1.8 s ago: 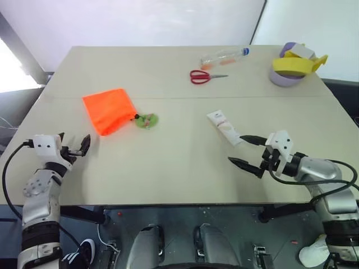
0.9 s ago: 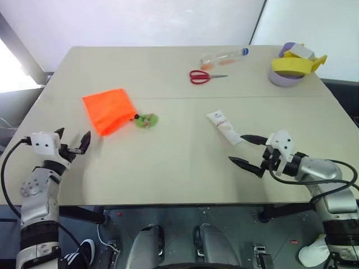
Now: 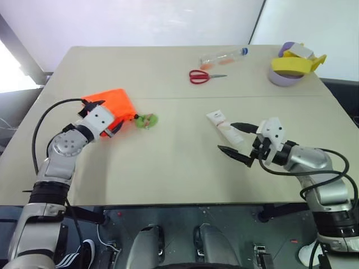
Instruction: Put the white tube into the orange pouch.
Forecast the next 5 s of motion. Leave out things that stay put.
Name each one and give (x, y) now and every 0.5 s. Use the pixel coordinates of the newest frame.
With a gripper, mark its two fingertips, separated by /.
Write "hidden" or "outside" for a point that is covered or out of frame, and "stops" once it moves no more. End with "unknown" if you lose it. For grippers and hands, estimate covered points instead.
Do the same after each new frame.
orange drawstring pouch: (109, 110) (111, 110) (112, 109) (113, 108) (135, 119) (146, 132) (149, 135) (150, 135) (149, 135) stops
white tube: (225, 128) (225, 128) (225, 128) (225, 128) (225, 128) (225, 128) (225, 128) (225, 128) (225, 128) (223, 129) (205, 136)
green plush charm: (147, 120) (147, 120) (147, 120) (147, 120) (154, 126) (165, 131) (168, 132) stops
left gripper: (105, 101)/(124, 120) (105, 103)/(123, 120) (113, 106)/(123, 116) (121, 110)/(124, 113) (144, 113)/(147, 117) (148, 124)/(152, 128) (150, 130)/(153, 133) (154, 128)/(157, 132) (156, 129)/(158, 133) stops
right gripper: (217, 146)/(230, 124) (218, 147)/(232, 126) (218, 147)/(232, 126) (219, 148)/(232, 127) (219, 148)/(232, 127) (219, 148)/(232, 127) (221, 140)/(236, 123) (224, 133)/(242, 118) (225, 139)/(239, 125) (227, 142)/(237, 132) (209, 149)/(218, 139)

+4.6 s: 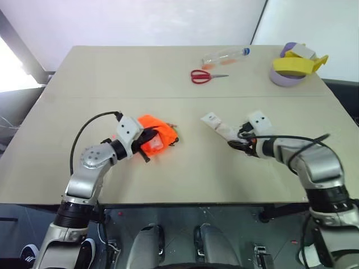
orange drawstring pouch: (149, 135) (147, 134) (145, 134) (144, 133) (142, 131) (144, 131) (142, 132) (140, 133) (139, 134) (140, 134) (141, 135)
white tube: (223, 129) (200, 138) (178, 147) (173, 149) (174, 144) (168, 136) hidden hidden hidden hidden (153, 143)
left gripper: (156, 128)/(159, 132) (158, 131)/(161, 134) (160, 133)/(163, 137) (162, 135)/(164, 138) (162, 136)/(165, 139) (165, 135)/(167, 138) (164, 137)/(166, 139) (163, 139)/(165, 141) (161, 140)/(164, 143) (160, 144)/(163, 147) (159, 148)/(162, 150)
right gripper: (228, 142)/(236, 133) (204, 150)/(213, 140) (181, 158)/(190, 147) (175, 159)/(184, 148) (175, 153)/(185, 142) (168, 146)/(178, 136) (160, 147)/(168, 137) (152, 147)/(159, 137) (147, 148)/(155, 138) (151, 154)/(162, 139) (154, 159)/(169, 141)

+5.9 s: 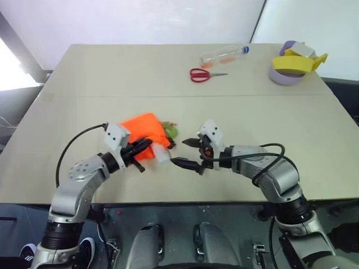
white tube: (154, 144) (154, 144) (154, 143) (154, 142) hidden hidden (149, 135) hidden hidden hidden (150, 137)
green plush charm: (168, 130) (168, 130) (168, 130) (167, 130) (168, 130) (168, 130) (166, 130) (164, 129) (162, 129) (185, 133) (205, 137)
left gripper: (149, 138)/(152, 142) (145, 140)/(148, 143) (150, 143)/(153, 146) (154, 145)/(157, 148) (155, 145)/(158, 147) (157, 145)/(159, 146) (151, 151)/(153, 153) (152, 152)/(154, 154) (152, 153)/(154, 155) (153, 151)/(156, 153) (153, 147)/(159, 154)
right gripper: (170, 160)/(182, 142) (174, 151)/(183, 133) (174, 162)/(180, 145) (168, 173)/(172, 158) (164, 163)/(167, 154) (162, 146)/(164, 143) (170, 123)/(177, 116) (164, 126)/(174, 116) (160, 130)/(166, 122) (186, 137)/(189, 128) (208, 143)/(211, 134)

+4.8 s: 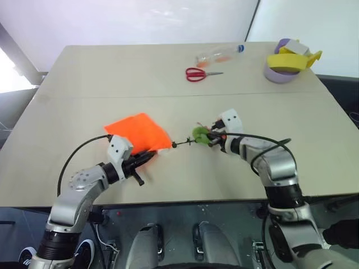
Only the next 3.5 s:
green plush charm: (202, 135) (209, 140) (209, 139) (208, 138) (208, 138) (216, 133) (231, 126) (238, 125)
left gripper: (154, 150)/(156, 152) (151, 143)/(163, 158) (170, 124)/(179, 144) (180, 133)/(187, 150) (182, 140)/(187, 152) (180, 145)/(180, 149) (169, 146)/(170, 149) (167, 146)/(168, 149)
right gripper: (205, 141)/(208, 132) (213, 146)/(216, 137) (212, 146)/(216, 137) (211, 145)/(215, 136) (212, 144)/(215, 136) (221, 139)/(223, 131) (235, 133)/(238, 124) (241, 132)/(244, 123)

